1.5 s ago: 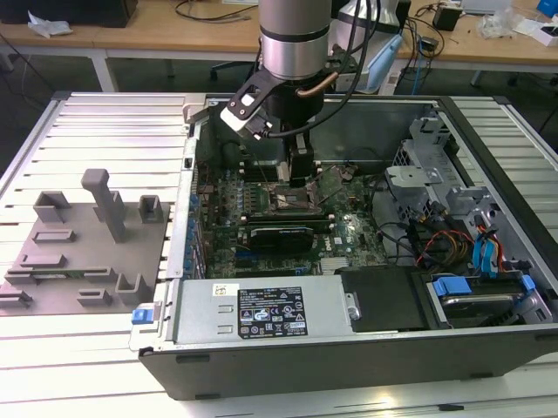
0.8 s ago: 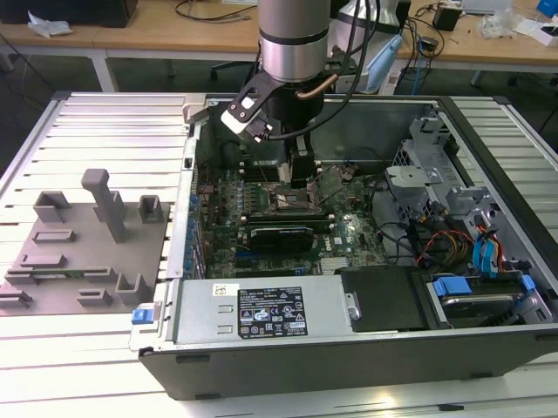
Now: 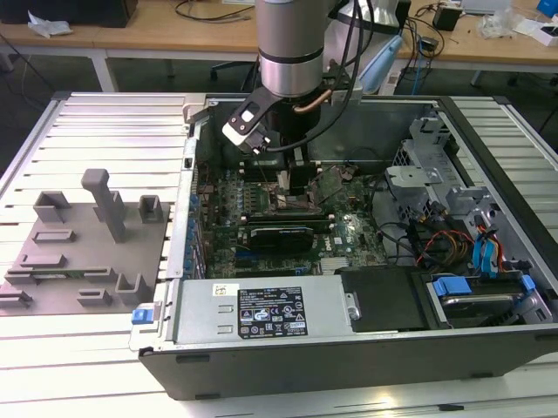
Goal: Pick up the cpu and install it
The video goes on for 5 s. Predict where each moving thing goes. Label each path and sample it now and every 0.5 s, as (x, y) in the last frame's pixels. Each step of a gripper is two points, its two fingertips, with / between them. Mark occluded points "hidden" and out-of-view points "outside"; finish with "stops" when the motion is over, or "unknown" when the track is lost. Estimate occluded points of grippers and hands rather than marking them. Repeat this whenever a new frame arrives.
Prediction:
square silver CPU: (292, 181) (292, 182) (292, 183) (291, 183) (291, 184) (290, 185) (290, 188) (289, 190) stops
gripper: (296, 194)/(292, 174) (295, 196)/(292, 177) (295, 195)/(291, 176) (295, 195)/(291, 176) (294, 196)/(290, 177) (293, 198)/(289, 179) (292, 201)/(288, 182) (290, 203)/(287, 184) (291, 205)/(287, 187) stops

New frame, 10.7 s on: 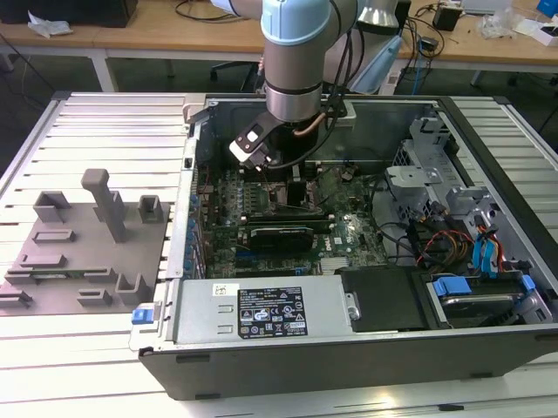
gripper: (293, 206)/(290, 185) (294, 205)/(291, 183) (293, 203)/(291, 187) (292, 197)/(292, 194) stops

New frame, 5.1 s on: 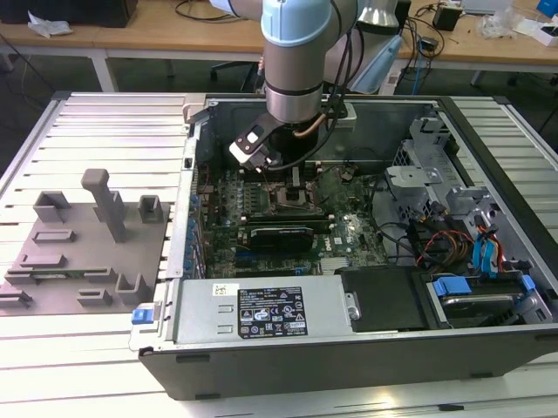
gripper: (292, 198)/(292, 198) (292, 198)/(292, 198) (292, 198)/(292, 197) (292, 197)/(292, 197) (293, 191)/(293, 191) (294, 181)/(294, 181) (295, 171)/(295, 171) (294, 171)/(294, 171) (291, 172)/(291, 171) (292, 172)/(292, 172) (297, 172)/(297, 172)

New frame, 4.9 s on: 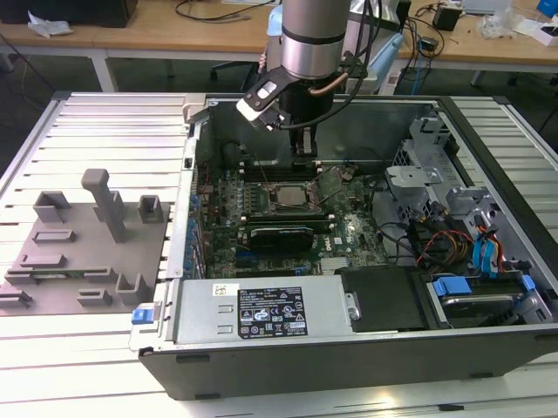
gripper: (297, 172)/(297, 172) (297, 172)/(297, 172) (297, 172)/(297, 172) (298, 172)/(297, 172) (298, 168)/(298, 168) (299, 164)/(299, 163) (299, 160)/(299, 160) (299, 158)/(299, 158) (299, 158)/(299, 158) (306, 158)/(306, 157) (316, 158)/(316, 157)

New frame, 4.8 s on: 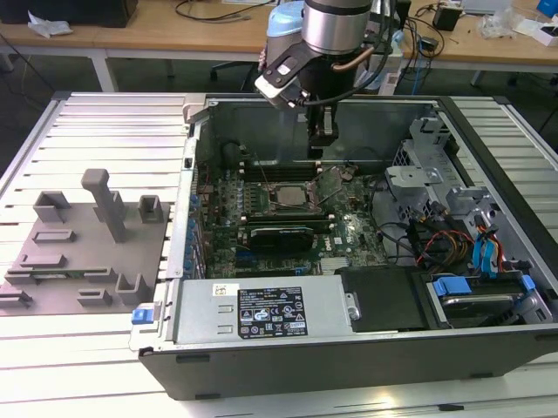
gripper: (313, 158)/(313, 157) (320, 158)/(320, 157) (325, 158)/(325, 157) (331, 158)/(331, 157) (335, 158)/(335, 157) (339, 158)/(339, 157) (345, 158)/(345, 158) (345, 159)/(345, 159) (346, 164)/(346, 164) (351, 170)/(351, 170) (355, 174)/(354, 174)

